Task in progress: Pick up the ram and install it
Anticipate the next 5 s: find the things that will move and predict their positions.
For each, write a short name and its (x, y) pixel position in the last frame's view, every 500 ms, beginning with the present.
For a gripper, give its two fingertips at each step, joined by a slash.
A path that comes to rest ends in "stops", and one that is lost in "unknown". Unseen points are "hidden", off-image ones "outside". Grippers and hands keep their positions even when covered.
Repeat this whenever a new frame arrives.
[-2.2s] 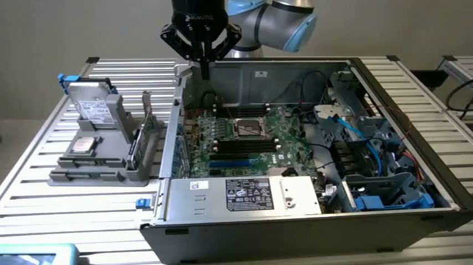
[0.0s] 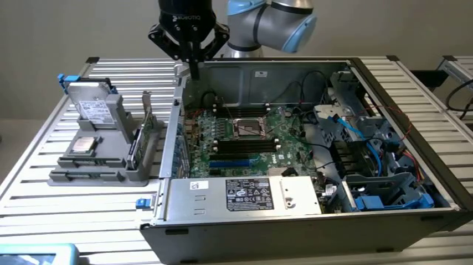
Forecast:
gripper: (194, 78)/(194, 78) (186, 79)/(185, 79) (179, 81)/(179, 81) (174, 84)/(173, 84) (166, 88)/(166, 88) (154, 91)/(153, 91) (143, 95)/(143, 95) (132, 99)/(132, 99) (121, 103)/(121, 103) (110, 106)/(110, 106) (99, 108)/(98, 108)

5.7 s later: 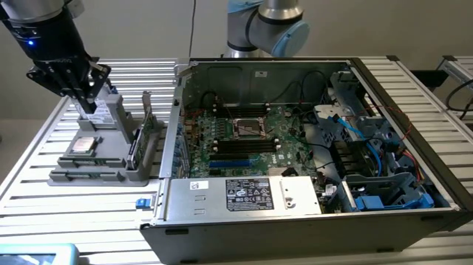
gripper: (92, 111)/(91, 111) (87, 114)/(86, 114) (83, 117)/(82, 117) (78, 119)/(77, 119) stops

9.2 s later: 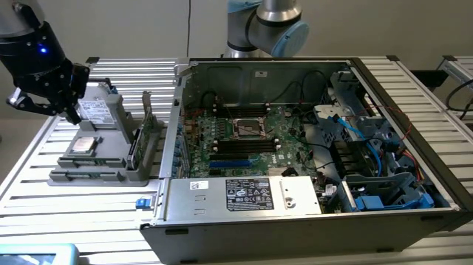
gripper: (75, 122)/(75, 123) (75, 123)/(75, 123) (75, 123)/(74, 123) (75, 123)/(74, 123) (74, 123)/(74, 123) (74, 123)/(74, 123) (74, 123)/(74, 124) (75, 123)/(74, 124) (76, 120)/(72, 127) (75, 121)/(70, 131) (76, 124)/(71, 134)

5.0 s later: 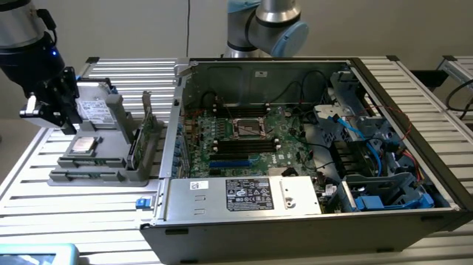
gripper: (76, 124)/(71, 134) (76, 132)/(71, 142) (77, 138)/(72, 148) (79, 141)/(74, 152) (80, 144)/(75, 154) (80, 146)/(76, 157) (82, 149)/(78, 160) (84, 152)/(80, 163) (86, 155)/(81, 166) (87, 159)/(83, 170) (89, 163)/(85, 174)

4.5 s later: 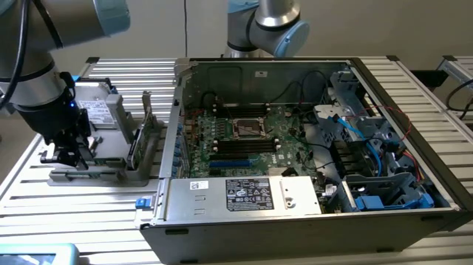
green RAM stick: (87, 176) (87, 176) (87, 176) (87, 176) (87, 176) (87, 176) (86, 174) (83, 169) (80, 165) (76, 159) (69, 152)
gripper: (87, 159)/(83, 170) (89, 163)/(85, 174) (91, 166)/(87, 176) (92, 168)/(88, 178) (93, 169)/(89, 180) (93, 170)/(89, 181) (93, 173)/(91, 178) (90, 171)/(89, 172) (85, 165)/(85, 166) (81, 159)/(80, 160) (76, 152)/(76, 153)

